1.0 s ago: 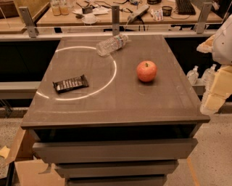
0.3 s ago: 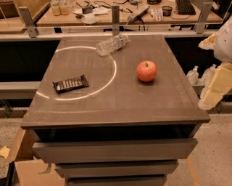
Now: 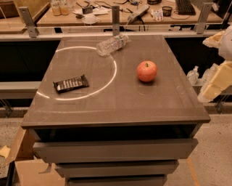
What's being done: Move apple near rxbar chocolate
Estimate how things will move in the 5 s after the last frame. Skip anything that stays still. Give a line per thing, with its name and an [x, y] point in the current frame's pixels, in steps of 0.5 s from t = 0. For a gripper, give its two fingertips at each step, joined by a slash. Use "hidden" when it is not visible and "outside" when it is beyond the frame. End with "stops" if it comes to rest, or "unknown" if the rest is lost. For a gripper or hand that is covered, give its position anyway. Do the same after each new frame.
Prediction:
red apple: [147, 71] [147, 71] [147, 71] [147, 71] [147, 71] [147, 71] [147, 71] [147, 71] [147, 71] [141, 67] [124, 59]
white gripper with yellow padded fingers: [200, 99]/[204, 43] [196, 89]/[203, 38] [190, 85]/[197, 37] [184, 86]/[192, 42] [178, 88]/[186, 46] [169, 87]/[178, 48] [160, 85]/[169, 50] [151, 83]/[159, 53] [142, 78]/[147, 60] [136, 73]/[139, 57] [119, 66]/[124, 49]

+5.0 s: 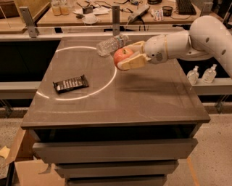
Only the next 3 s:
red apple: [124, 59] [110, 64] [101, 71] [98, 75] [96, 76] stops
white gripper with yellow padded fingers: [119, 66]/[124, 49] [105, 71]/[110, 54] [96, 78]/[100, 61] [92, 82]/[97, 65] [90, 83]/[95, 66] [91, 86]/[97, 64] [93, 93]/[105, 58]

